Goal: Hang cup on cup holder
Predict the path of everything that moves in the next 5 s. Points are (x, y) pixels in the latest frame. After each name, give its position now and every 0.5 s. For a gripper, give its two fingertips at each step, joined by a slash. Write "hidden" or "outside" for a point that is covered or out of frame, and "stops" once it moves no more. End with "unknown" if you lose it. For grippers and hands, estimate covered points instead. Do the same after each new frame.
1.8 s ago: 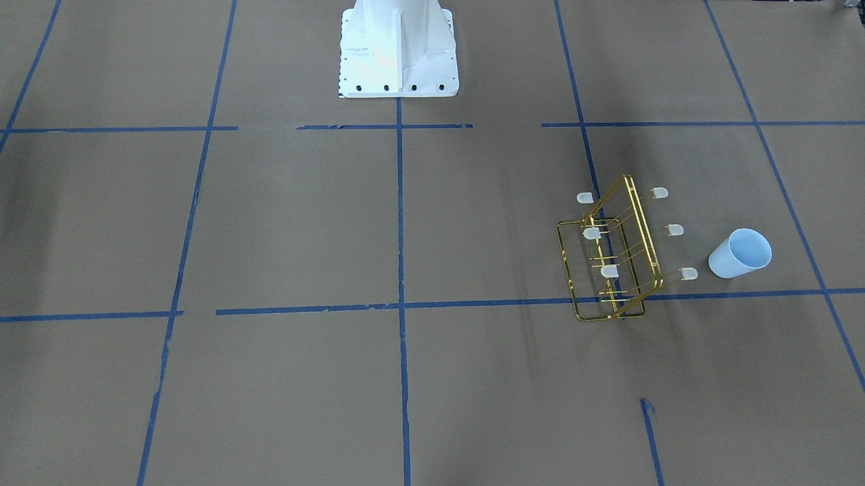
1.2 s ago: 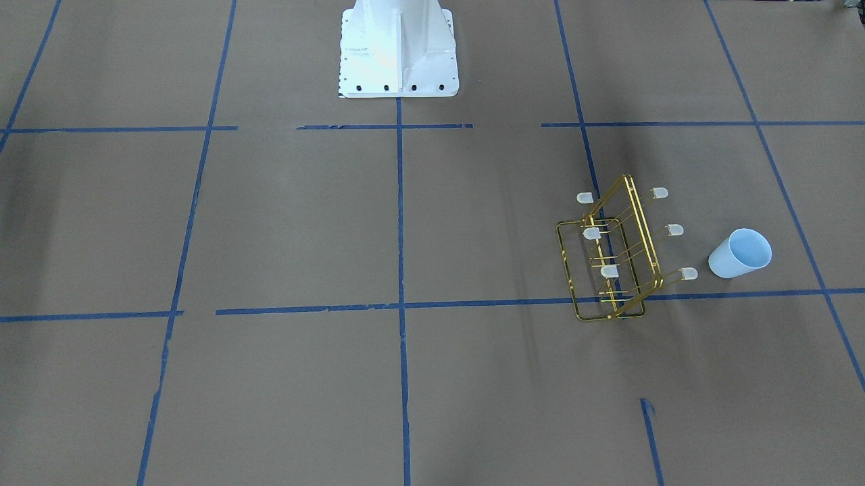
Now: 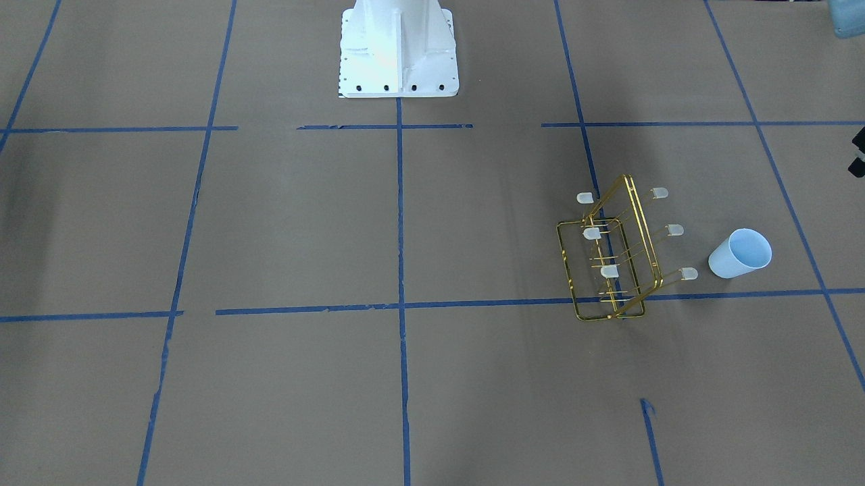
robot's left gripper: outside/(855, 174) (838, 184)/(788, 192) (786, 188)/(742, 199) (744, 196)/(708, 209) (748, 204)/(716, 220) (764, 209)/(731, 225) (759, 221)/(725, 237) (757, 227)/(723, 244) (751, 240)/(718, 258) (753, 245)/(719, 263) (749, 248)/(715, 267)

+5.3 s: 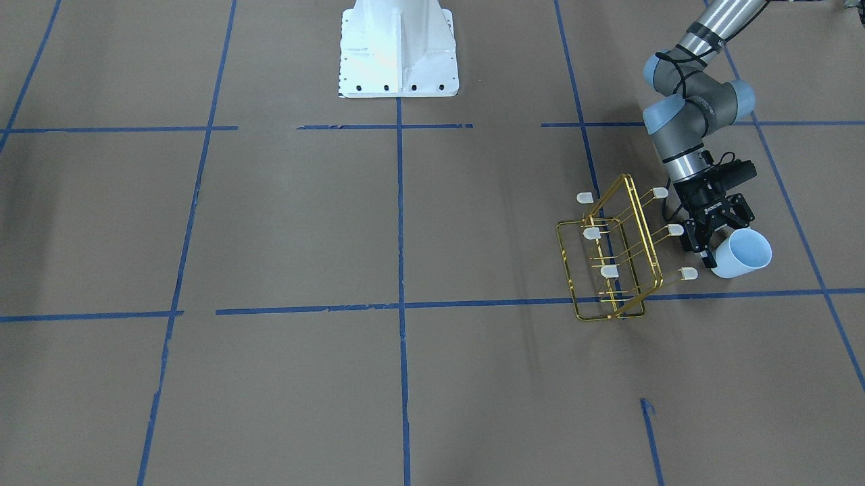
light blue cup: (741, 254) (744, 254) (751, 255) (758, 257) (769, 246) (786, 216) (804, 186) (811, 161) (801, 148) (795, 140) (791, 132)
robot's left gripper: (749, 248)/(715, 267) (754, 250)/(720, 269) (757, 254)/(723, 273) (762, 259)/(733, 277) (788, 266)/(765, 282) (820, 245)/(798, 261) (822, 208)/(806, 210) (805, 188)/(815, 174) (776, 173)/(820, 154) (764, 151)/(824, 139) (764, 140)/(824, 133)

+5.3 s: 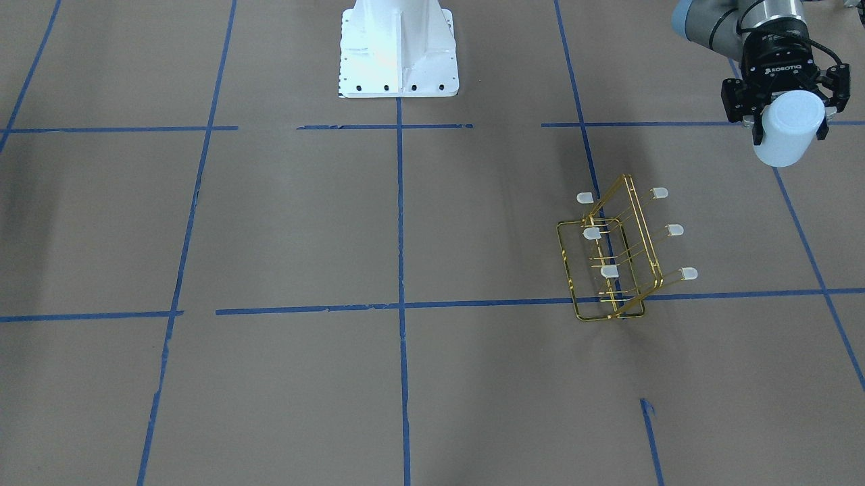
light blue cup: (788, 128) (749, 142) (710, 155) (687, 165) (679, 172) (672, 178) (670, 180) (668, 181) (665, 185) (657, 195) (649, 205)
robot's left gripper: (764, 142)/(821, 136) (741, 158)/(791, 154) (688, 168)/(733, 166) (664, 179)/(705, 178) (659, 186)/(700, 185) (656, 188)/(696, 187) (652, 191)/(692, 190) (651, 193)/(691, 192) (643, 188)/(698, 187) (647, 177)/(705, 177) (652, 160)/(717, 157)

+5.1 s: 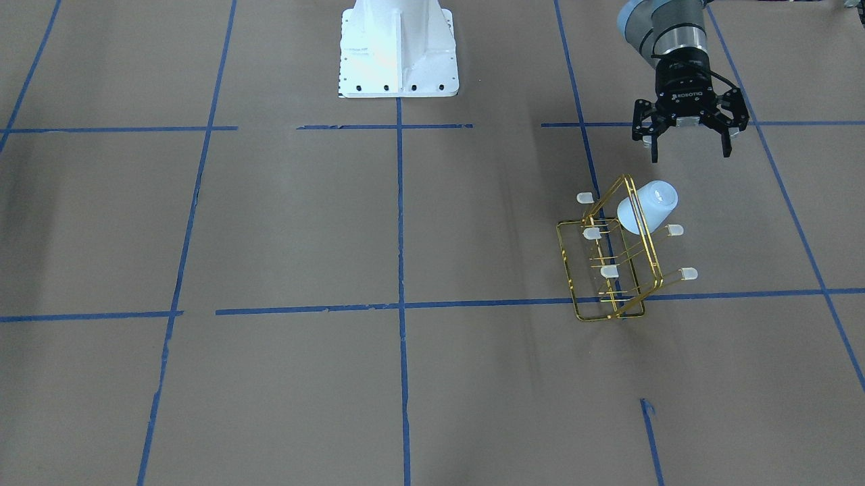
robot's left gripper: (659, 160)/(726, 154) (708, 168)/(778, 147) (751, 173)/(802, 153) (783, 175)/(810, 166) (863, 176)/outside outside outside outside outside outside outside

